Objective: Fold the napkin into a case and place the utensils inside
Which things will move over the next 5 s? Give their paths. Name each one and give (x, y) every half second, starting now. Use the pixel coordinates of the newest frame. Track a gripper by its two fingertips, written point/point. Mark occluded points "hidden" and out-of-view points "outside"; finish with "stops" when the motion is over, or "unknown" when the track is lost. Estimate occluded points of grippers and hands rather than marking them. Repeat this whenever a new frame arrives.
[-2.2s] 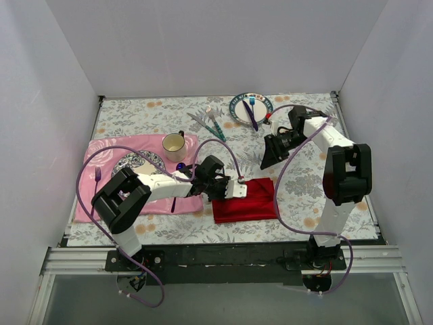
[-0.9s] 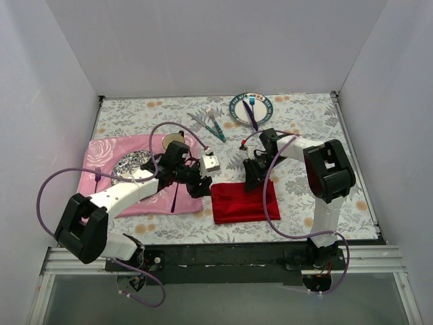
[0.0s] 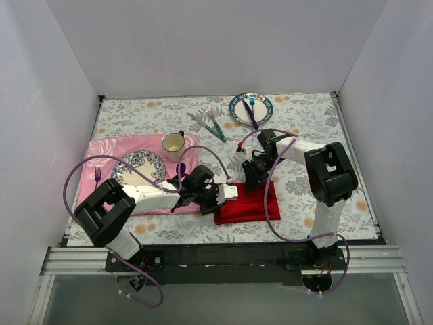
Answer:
robot's left gripper: (220, 210)/(221, 212) (221, 209)/(222, 211) (222, 209)/(222, 210) (222, 208)/(222, 210) (216, 190)/(222, 205) (219, 167)/(230, 166) (231, 185)/(240, 175) (231, 191)/(242, 181) stops
robot's right gripper: (246, 192)/(248, 191) (250, 194)/(252, 192) (252, 196)/(254, 193) (257, 197)/(258, 194) (257, 197)/(258, 195) (256, 196)/(256, 194) (253, 194)/(254, 191) (253, 192)/(255, 187) (246, 182)/(250, 179) (247, 194)/(250, 194) (245, 178)/(248, 178)

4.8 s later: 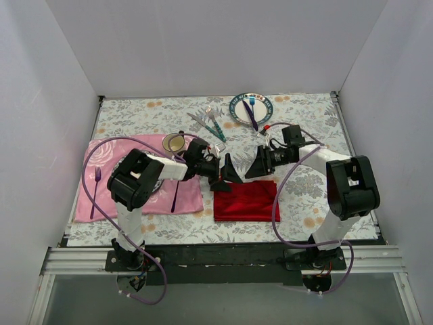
red cloth napkin: (246, 201) (246, 202) (246, 199) (246, 196) stops
robot's left gripper: (230, 191)/(242, 183) (230, 191)/(242, 183) (231, 183)/(242, 177) (235, 181)/(246, 174) (235, 181)/(246, 174) (234, 180)/(245, 176) (238, 191)/(240, 197) (246, 200)/(246, 208) (251, 205)/(250, 215) (250, 212)/(250, 213) (251, 202)/(251, 204)
robot's right gripper: (245, 176)/(247, 176) (250, 191)/(252, 193) (251, 187)/(253, 189) (252, 178)/(254, 180) (254, 172)/(259, 173) (257, 183)/(260, 186) (258, 185)/(260, 186) (258, 186)/(259, 187) stops

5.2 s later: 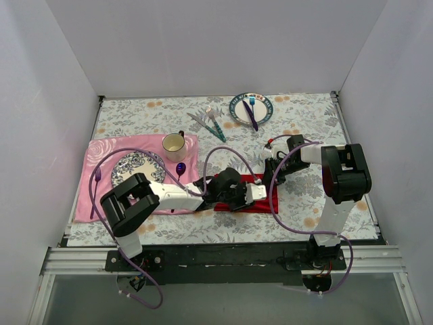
robot's left gripper: (249, 200)/(250, 208) (246, 209)/(246, 212) (249, 203)/(249, 205) (246, 190)/(246, 191) (242, 192)/(242, 193) (241, 193)/(242, 194) (241, 192)/(242, 193) (241, 192)/(241, 193) (240, 190)/(242, 193) (245, 174)/(252, 188) (253, 176)/(258, 190)
robot's right gripper: (259, 189)/(260, 189) (259, 189)/(259, 189) (259, 190)/(260, 190) (259, 190)/(260, 190) (258, 189)/(261, 188) (255, 179)/(260, 178) (259, 182)/(264, 177) (263, 187)/(264, 184) (263, 185)/(263, 185) stops

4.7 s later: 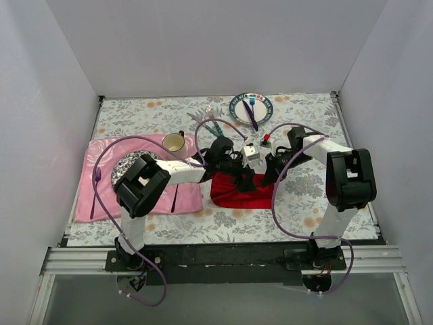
robot's left gripper: (252, 175)/(257, 190) (255, 176)/(259, 189) (258, 182)/(259, 186) (259, 185)/(259, 185) (254, 181)/(255, 182) (255, 181)/(255, 181) (253, 180)/(256, 181) (256, 172)/(259, 174) (255, 175)/(259, 178) (257, 179)/(257, 179) (254, 183)/(255, 183)
robot's right gripper: (262, 185)/(262, 185) (263, 182)/(263, 182) (263, 181)/(263, 181) (264, 178)/(266, 176) (265, 173)/(269, 170) (263, 179)/(266, 176) (264, 178)/(264, 178) (263, 178)/(263, 178) (263, 177)/(263, 177) (262, 177)/(263, 176) (259, 164)/(259, 164)

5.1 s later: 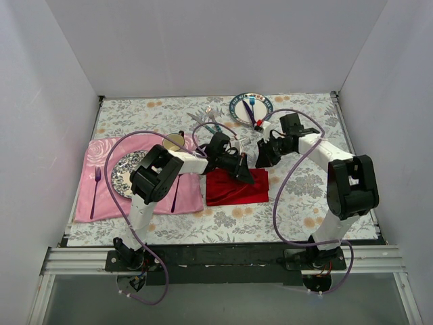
robot's left gripper: (254, 183)/(255, 183) (252, 183)/(253, 183) (252, 183)/(252, 183) (250, 183)/(251, 183) (249, 182)/(249, 182) (248, 183)/(248, 183) (248, 183)/(248, 183) (248, 183)/(248, 183) (248, 184)/(248, 183) (248, 184)/(248, 183) (244, 180)/(245, 180)
robot's right gripper: (256, 166)/(257, 165) (256, 171)/(257, 170) (252, 174)/(254, 173) (253, 175)/(254, 175) (254, 172)/(254, 172) (249, 175)/(251, 173) (250, 175)/(250, 175) stops

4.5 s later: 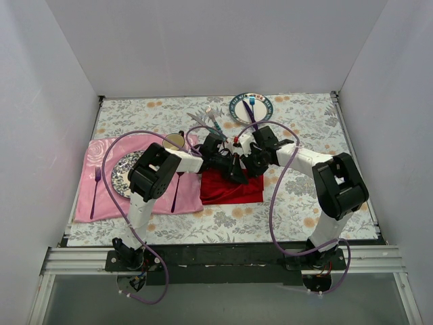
robot's left gripper: (248, 184)/(248, 183) (244, 181)/(245, 180) (247, 174)/(248, 174) (245, 180)/(246, 179) (244, 181)/(245, 181) (248, 175)/(248, 174) (245, 180)/(246, 180) stops
robot's right gripper: (250, 175)/(251, 174) (252, 172)/(252, 172) (252, 173)/(252, 173) (253, 173)/(253, 173) (253, 172)/(253, 172) (253, 172)/(253, 172) (254, 172)/(254, 172) (248, 175)/(257, 164) (246, 176)/(254, 166) stops

